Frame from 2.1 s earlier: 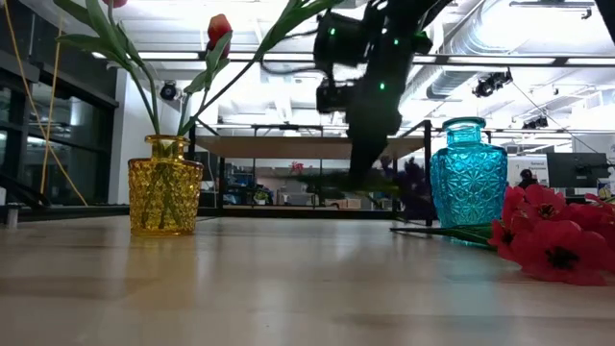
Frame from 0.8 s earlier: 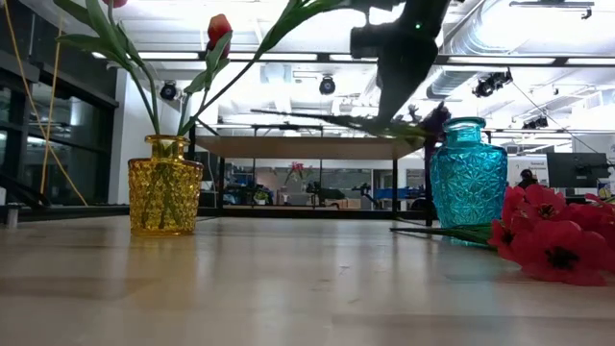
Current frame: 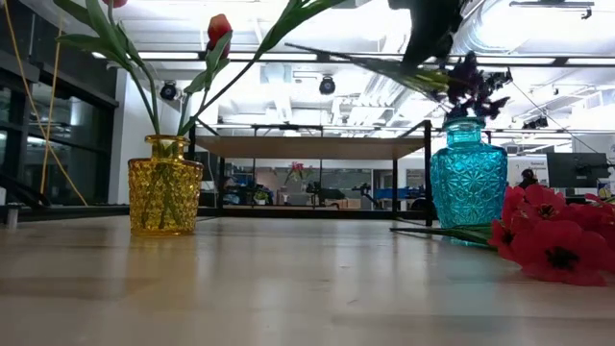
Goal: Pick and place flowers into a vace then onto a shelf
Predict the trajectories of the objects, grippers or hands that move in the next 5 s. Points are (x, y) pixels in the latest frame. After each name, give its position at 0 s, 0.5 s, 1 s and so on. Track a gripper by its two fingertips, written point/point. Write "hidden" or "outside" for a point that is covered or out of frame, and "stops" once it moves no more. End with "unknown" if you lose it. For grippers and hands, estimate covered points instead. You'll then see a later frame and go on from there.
purple flower bunch: (438, 82) (447, 35) (456, 19) hidden hidden hidden hidden hidden hidden hidden hidden
robot's right gripper: (403, 73)/(403, 73) (403, 14)/(403, 14) outside outside outside outside outside outside outside outside outside

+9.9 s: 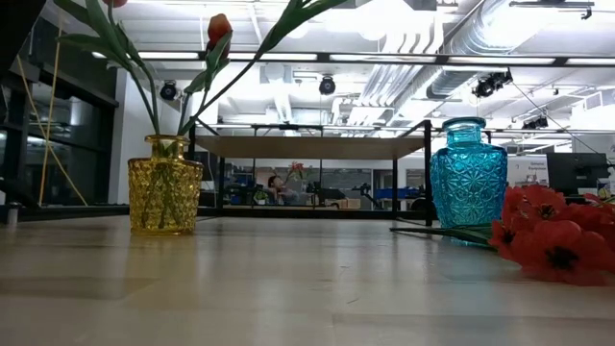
purple flower bunch: hidden hidden (449, 3) (464, 18) (466, 26) (467, 26) (452, 16) hidden hidden hidden (480, 19)

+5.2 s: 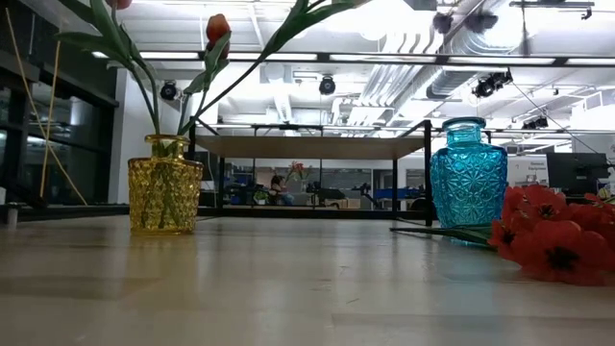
purple flower bunch: (480, 19) (477, 31) (462, 28) (458, 24) (458, 21) (459, 21) (462, 21) hidden hidden hidden hidden
robot's right gripper: outside outside outside outside (507, 12)/(519, 5) (533, 40)/(537, 43) outside/(585, 9) outside outside outside outside

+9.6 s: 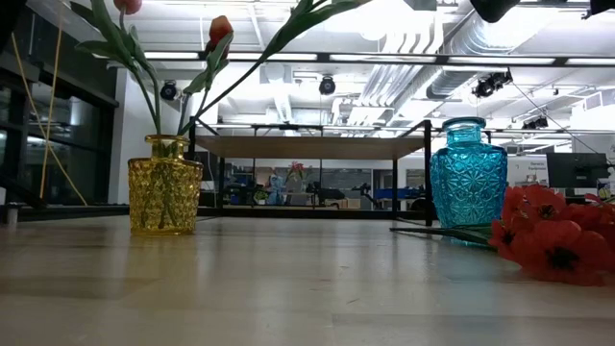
purple flower bunch: hidden hidden hidden hidden hidden hidden hidden hidden (472, 27) (456, 34) (441, 40)
robot's right gripper: outside outside outside outside outside outside outside outside outside outside (414, 9)/(413, 10)

